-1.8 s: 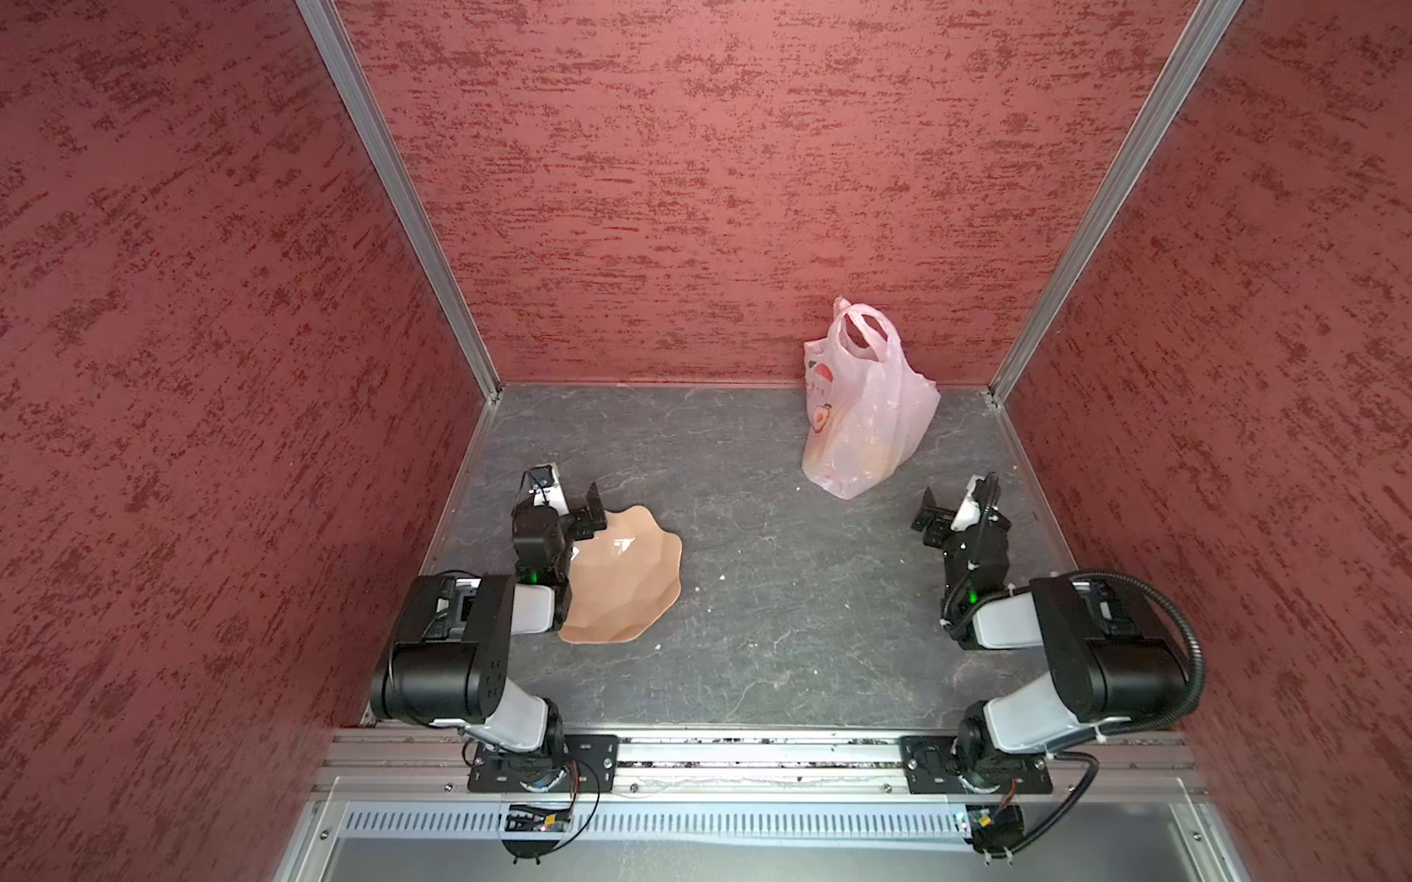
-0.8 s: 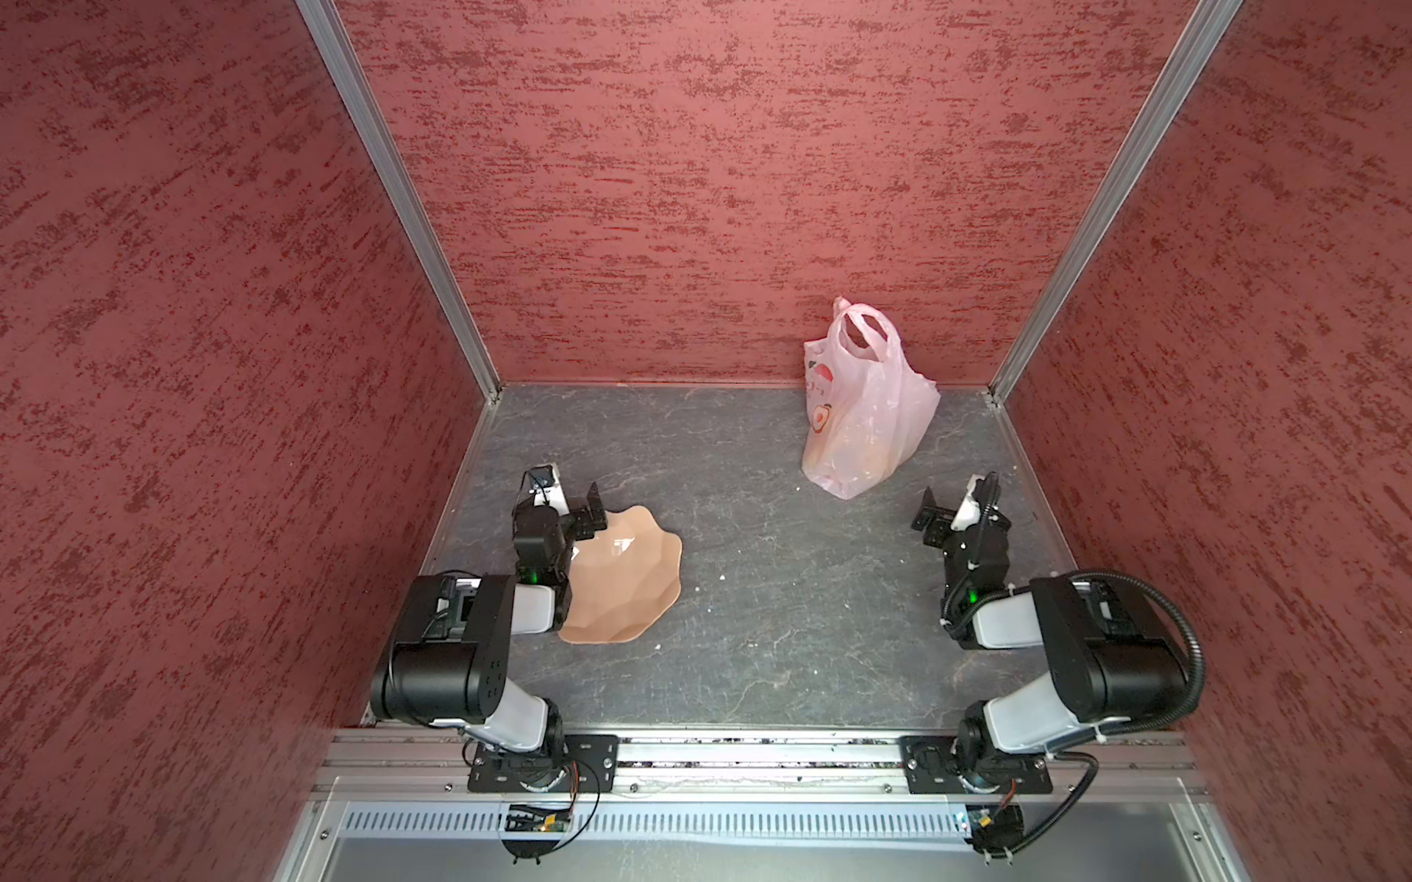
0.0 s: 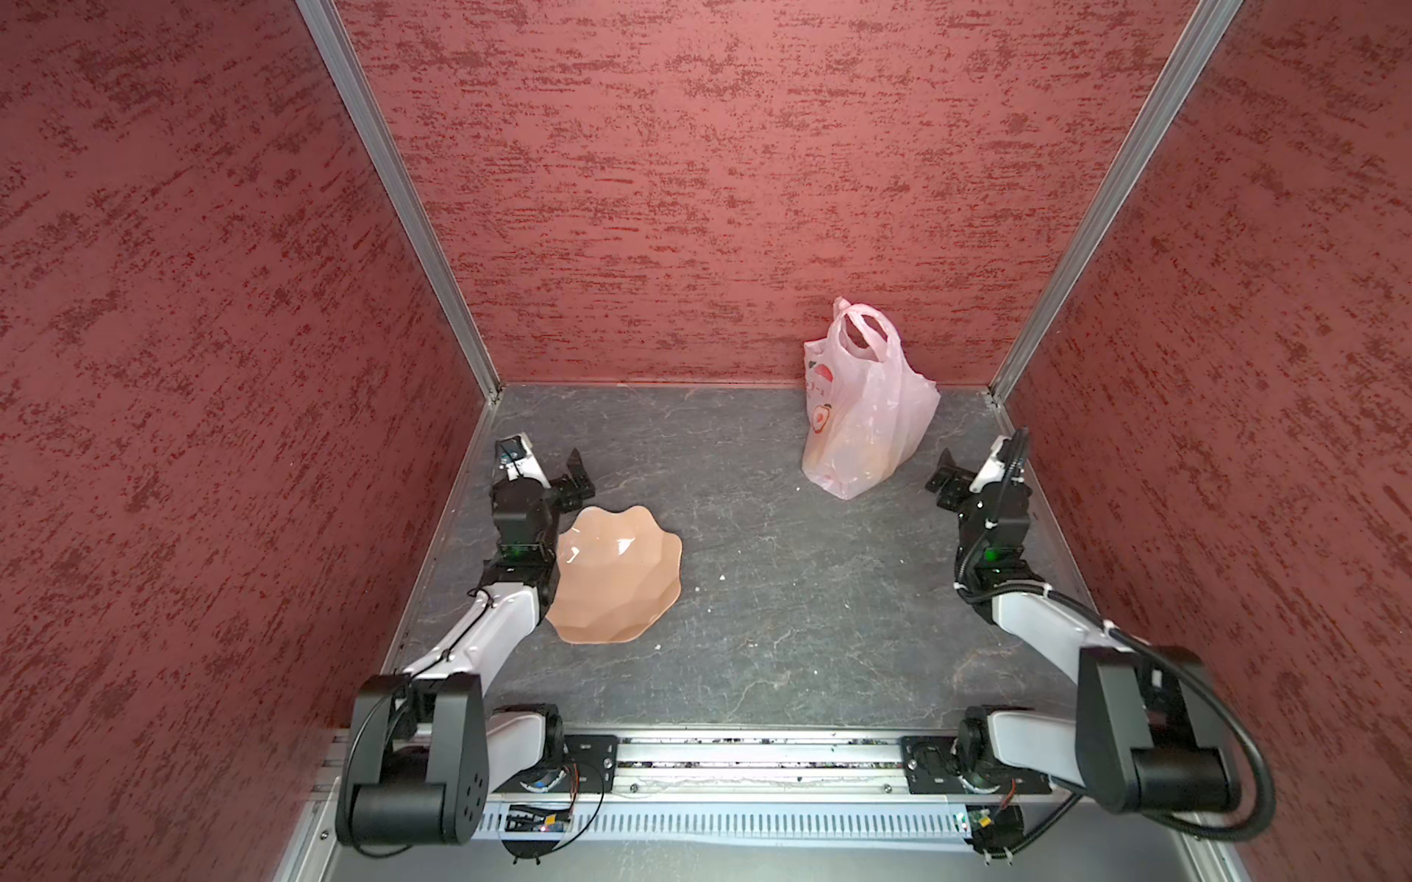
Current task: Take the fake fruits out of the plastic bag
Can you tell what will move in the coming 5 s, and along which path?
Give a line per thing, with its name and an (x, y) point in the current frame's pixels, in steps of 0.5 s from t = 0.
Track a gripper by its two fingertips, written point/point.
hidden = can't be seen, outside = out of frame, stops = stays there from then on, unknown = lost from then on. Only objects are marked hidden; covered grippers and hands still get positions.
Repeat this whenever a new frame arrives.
peach scalloped bowl: (604, 576) (604, 576) (604, 576) (604, 576) (607, 575) (629, 575) (721, 586) (813, 597) (874, 604) stops
robot's left gripper: (521, 468)/(575, 452) (524, 451)/(571, 423) (525, 472)/(578, 449) (522, 480)/(576, 457) (523, 481)/(576, 457) (524, 481)/(578, 457) (532, 481)/(583, 456) (562, 463)/(611, 439) (655, 414)/(703, 400) (762, 372)/(807, 363) (806, 369)/(845, 365)
robot's right gripper: (948, 452)/(1003, 470) (916, 473)/(966, 496) (776, 500)/(814, 507) (679, 548)/(708, 547) (666, 566)/(683, 566) (667, 563)/(668, 563) (775, 591)/(776, 592) (899, 624)/(900, 625) (923, 642)/(924, 644) (920, 633)/(944, 658) (940, 585)/(977, 624)

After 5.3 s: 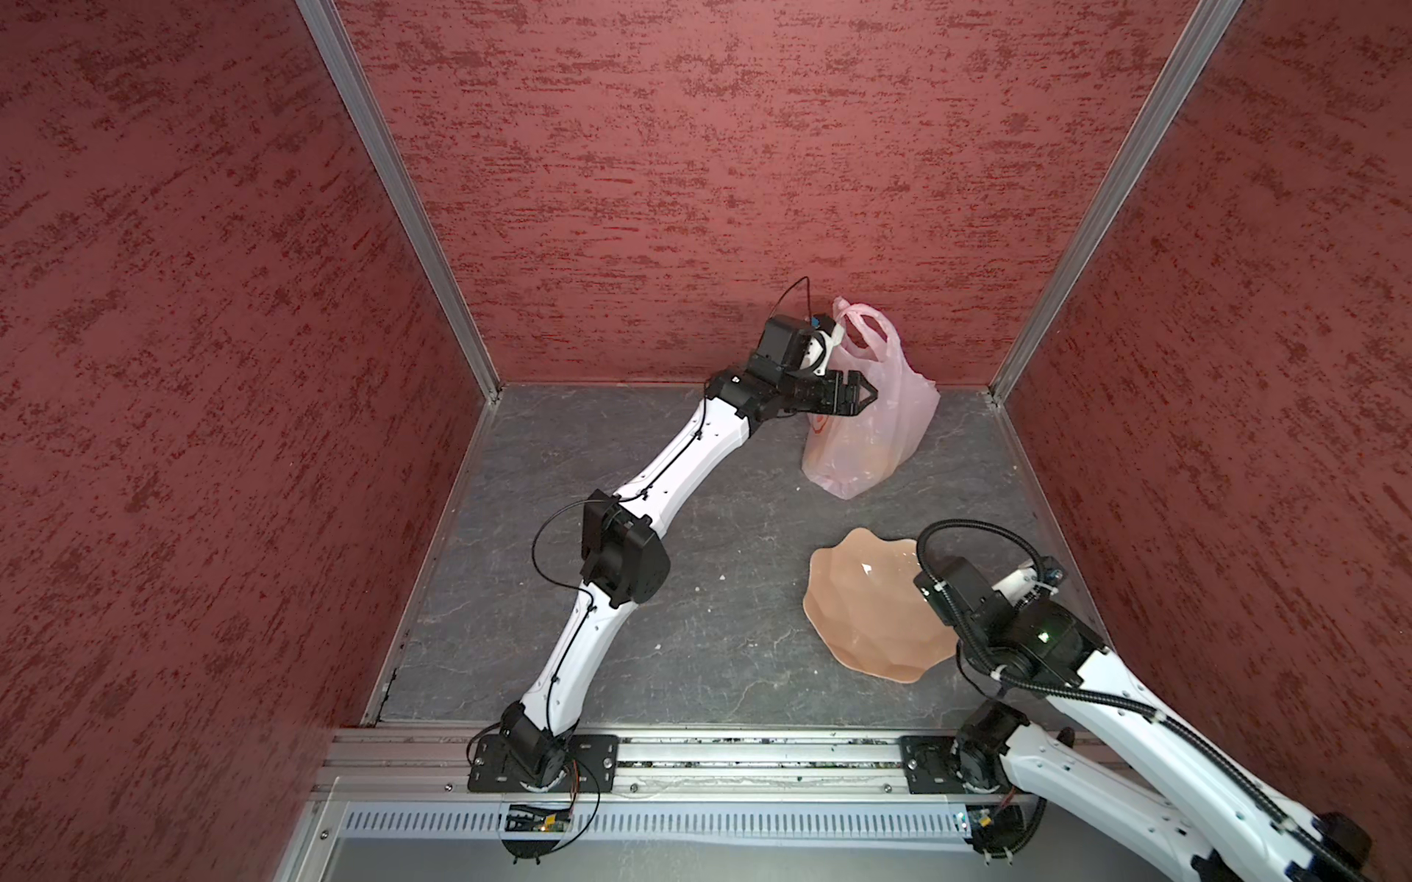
pink plastic bag: (865, 408) (865, 408) (865, 408) (857, 410) (837, 404) (787, 411) (713, 455) (646, 490) stops
yellow lemon: hidden hidden hidden hidden (854, 460) (800, 474) (731, 517) (660, 553) stops
robot's left gripper: (836, 391)/(877, 394) (844, 418)/(881, 430) (838, 398)/(877, 412) (858, 407)/(864, 409) (819, 420)/(820, 421) (741, 417)/(742, 417) (661, 477)/(662, 477) (581, 491)/(586, 490) (542, 495)/(579, 469) (554, 457)/(602, 435) (588, 432)/(608, 426)
robot's right gripper: (955, 574)/(994, 615) (961, 561)/(1002, 602) (953, 541)/(998, 579) (937, 517)/(983, 550) (913, 501)/(960, 529) (864, 469)/(909, 488) (813, 420)/(857, 433) (747, 414)/(791, 416) (710, 414)/(753, 409) (700, 420)/(741, 414) (681, 402)/(721, 394)

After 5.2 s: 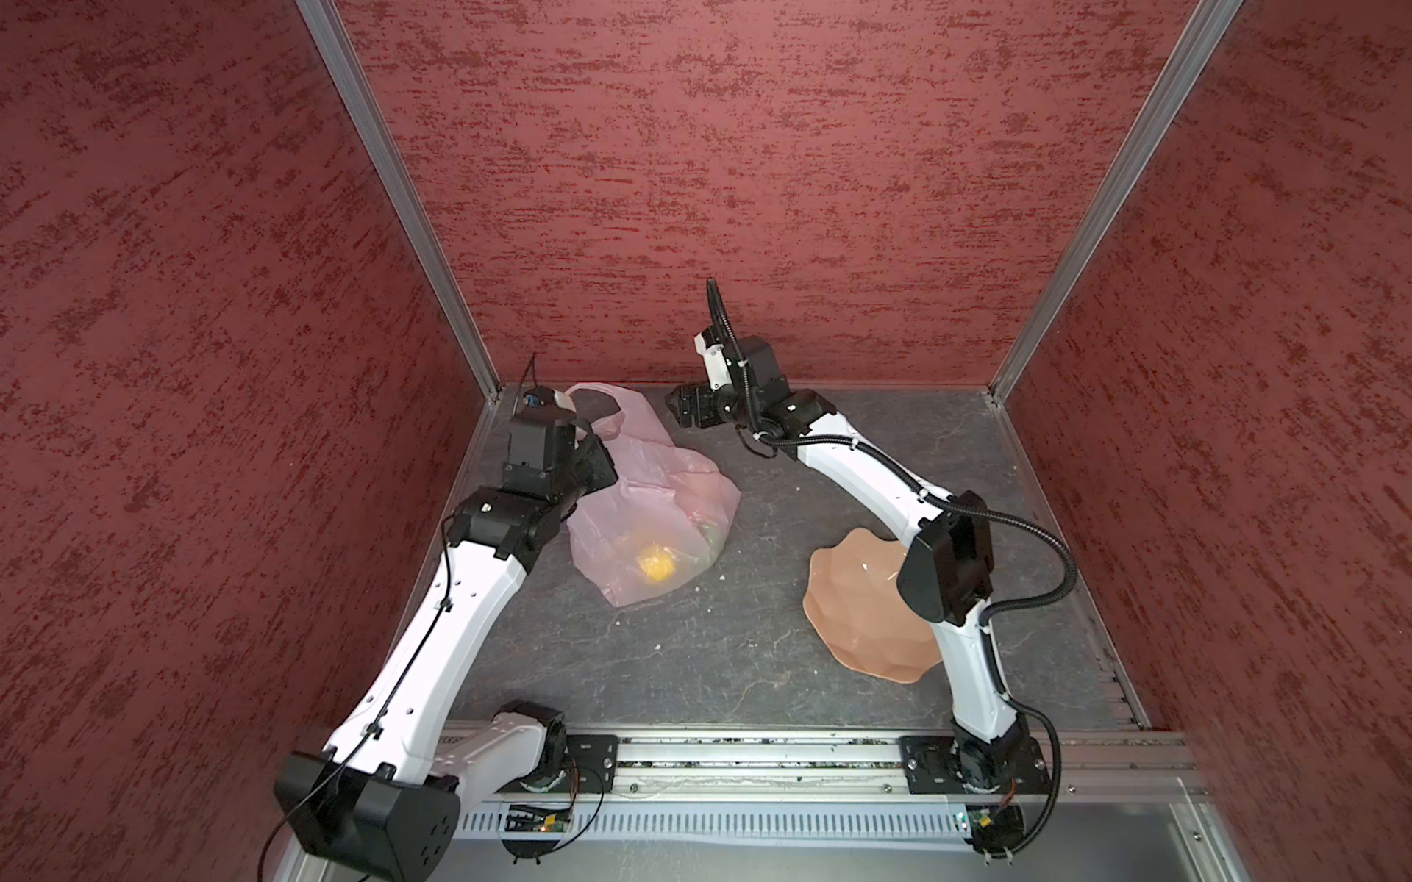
pink plastic bag: (646, 501) (655, 502) (664, 503) (659, 503) (649, 479) (644, 432) (681, 502) (706, 548) stops
yellow lemon: (655, 564) (657, 568) (660, 571) (658, 570) (644, 550) (622, 501) (651, 547) (668, 578) stops
red fruit: hidden hidden hidden (642, 487) hidden (651, 448) (694, 496) (719, 525) stops
beige round fruit: hidden hidden hidden (640, 503) hidden hidden hidden (694, 515) stops
robot's left gripper: (595, 452)/(600, 450) (623, 493)/(625, 492) (647, 516)/(648, 516) (631, 511)/(633, 511) (591, 446)/(593, 445) (604, 390)/(605, 389) (603, 481)/(604, 481) (639, 567)/(640, 566) (610, 578)/(628, 562) (600, 544)/(650, 519) (627, 525)/(665, 512)
robot's right gripper: (667, 398)/(707, 389) (623, 427)/(664, 406) (621, 414)/(664, 394) (653, 400)/(654, 399) (673, 387)/(673, 387) (697, 366)/(697, 366) (747, 438)/(748, 438) (782, 522)/(783, 522) (784, 529)/(785, 529) (776, 514)/(776, 514) (774, 515)/(774, 515)

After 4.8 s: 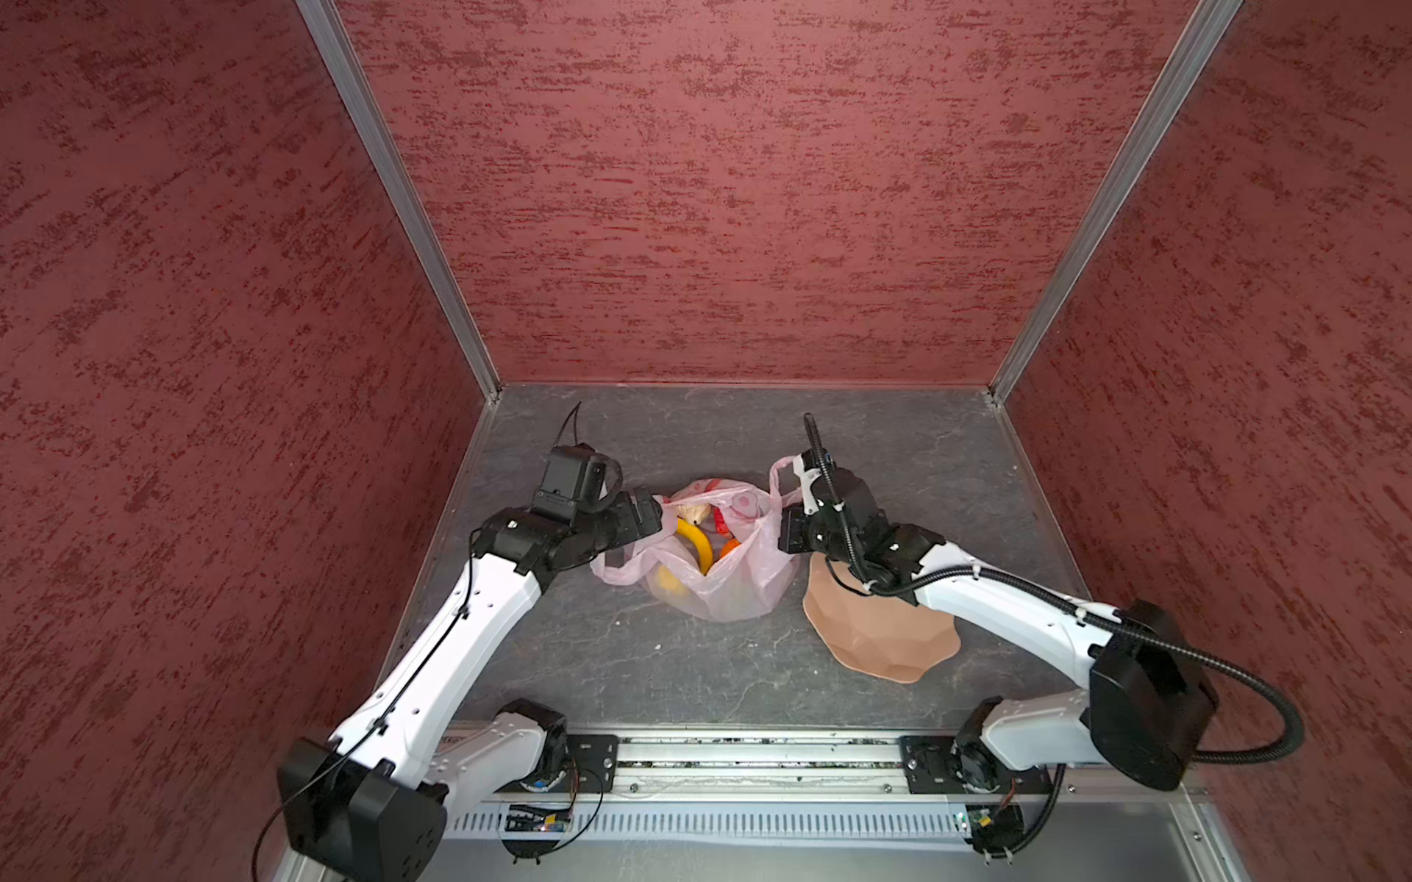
robot's left gripper: (607, 531)/(661, 510) (653, 531)/(656, 530) (647, 574)/(648, 573) (648, 533)/(649, 532) (652, 515)/(653, 514) (651, 498)/(652, 498) (646, 472)/(647, 472) (647, 488)/(648, 488) (642, 503)/(643, 502) (623, 516)/(624, 516) (631, 512)/(632, 511)
robot's right gripper: (774, 515)/(775, 515) (775, 517)/(775, 517) (785, 539)/(796, 537) (812, 508)/(835, 505) (763, 467)/(763, 467) (719, 549)/(719, 549) (713, 636)/(713, 635) (703, 578)/(703, 578) (710, 541)/(710, 541) (741, 463)/(741, 463) (703, 501)/(703, 501)

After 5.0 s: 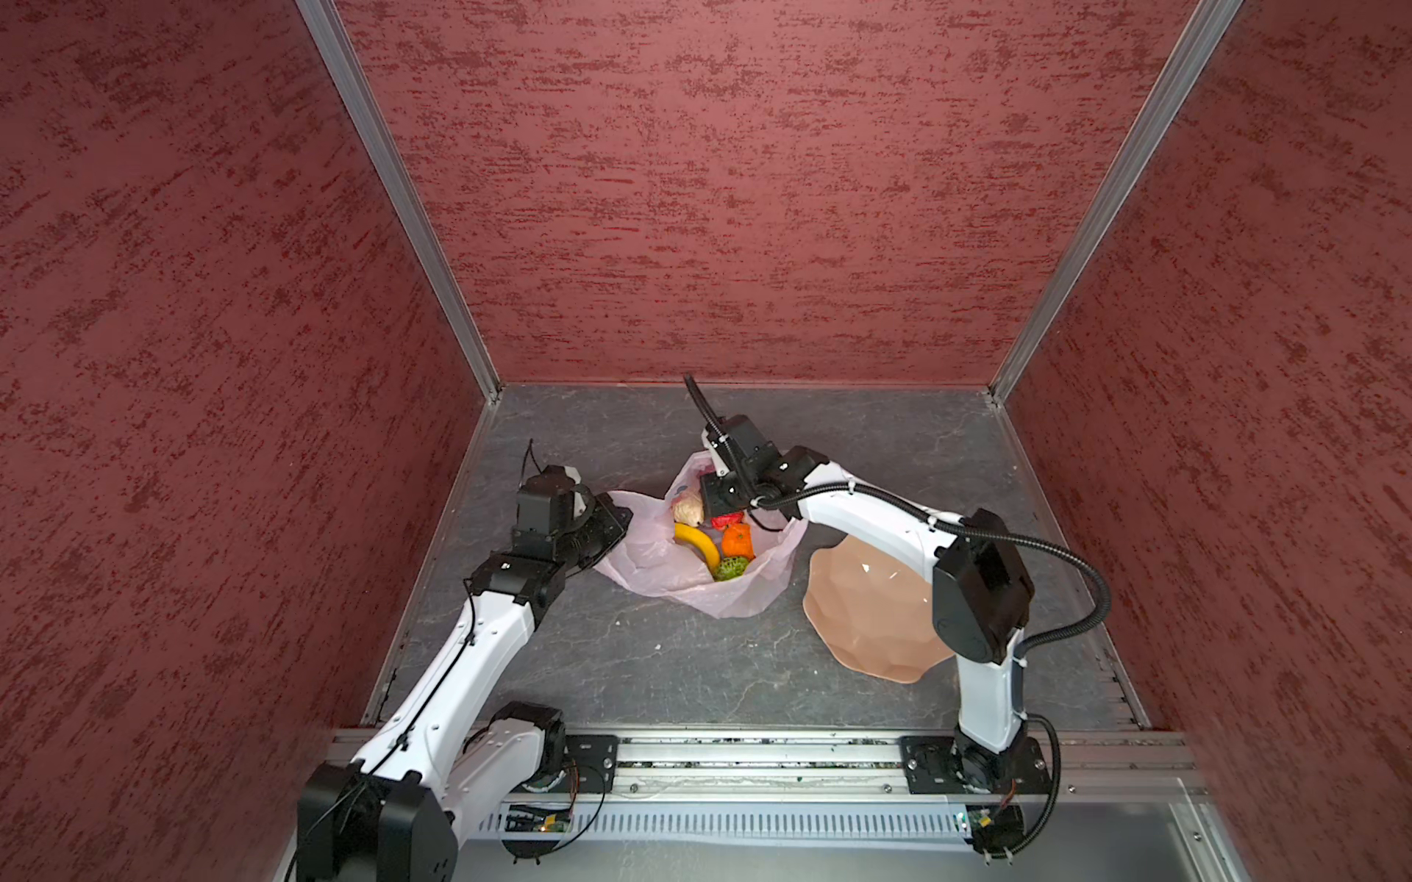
pink plastic bag: (702, 542) (698, 547) (696, 555) (701, 562) (712, 569) stops
bumpy green fruit: (730, 569) (724, 578) (718, 584) (718, 586) (721, 592) (723, 594) (722, 595) (721, 597) (721, 600) (721, 600) hidden
robot's left gripper: (630, 513)/(631, 512) (636, 501)/(636, 501) (621, 507)/(622, 506) (624, 539)/(625, 538) (634, 576)/(636, 575) (638, 604)/(639, 604) (637, 598)/(638, 597) (637, 597)/(638, 596) (639, 598)/(640, 597) (639, 599)/(640, 598) (637, 577)/(638, 576)
robot's right gripper: (707, 494)/(707, 494) (671, 553)/(671, 553) (673, 588)/(674, 588) (726, 574)/(731, 572) (765, 616)/(770, 614) (741, 570)/(760, 564) (715, 577)/(745, 565) (700, 588)/(735, 573) stops

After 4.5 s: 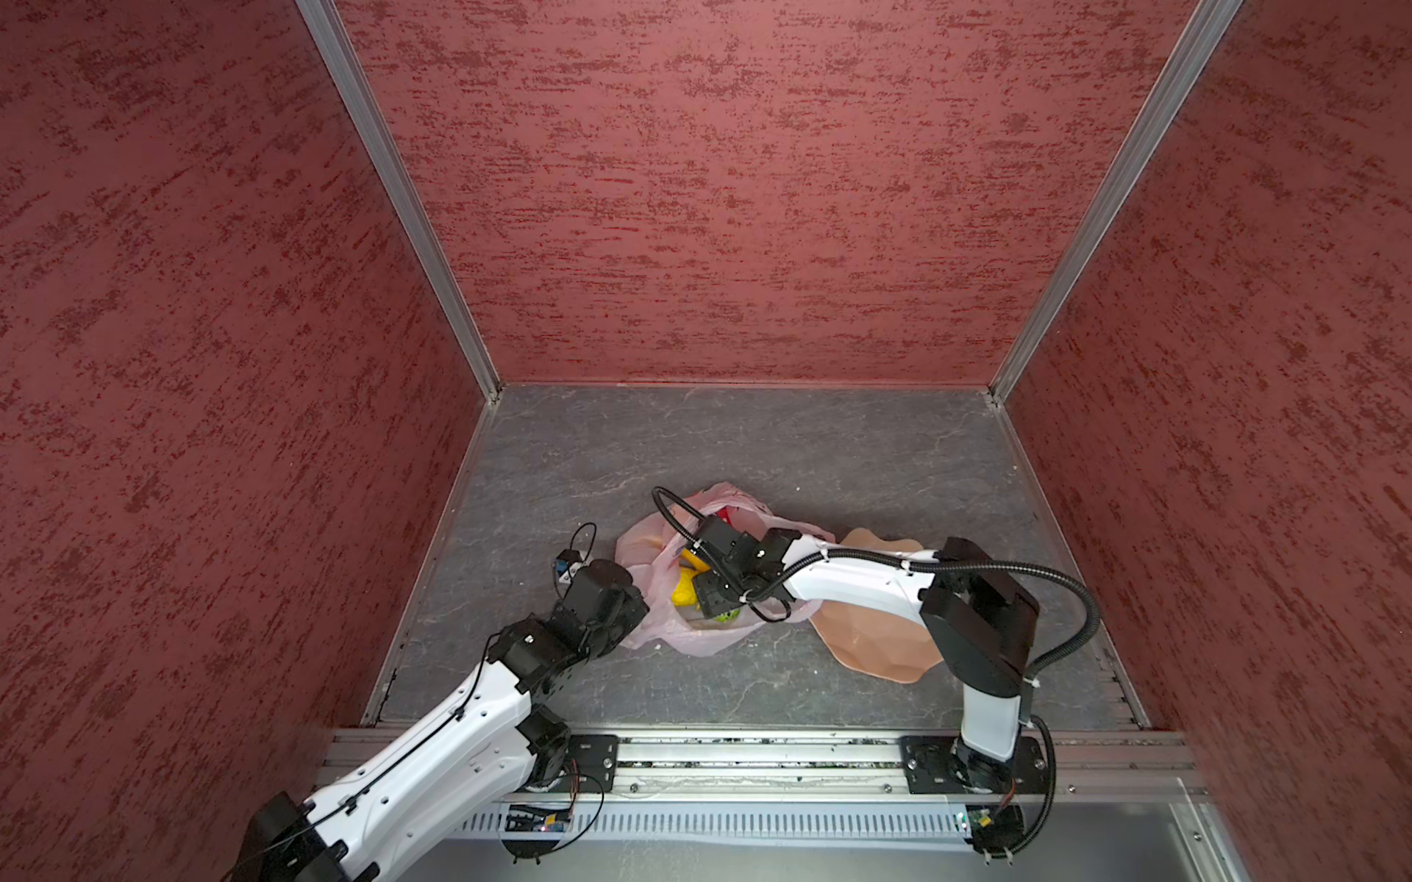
bumpy green fruit: (721, 600) hidden hidden hidden hidden hidden (856, 571) (858, 576) (861, 581) (865, 586) (876, 595)
robot's left gripper: (639, 599)/(640, 598) (637, 573)/(638, 572) (640, 556)/(641, 555) stops
robot's right gripper: (700, 600)/(733, 586) (702, 595)/(734, 579) (692, 570)/(724, 554) (677, 534)/(711, 520) (702, 420)/(738, 412) (833, 454)/(871, 456) (840, 555)/(875, 559) (837, 582)/(871, 588) (838, 583)/(871, 590) (847, 557)/(885, 566) (858, 576)/(893, 583)

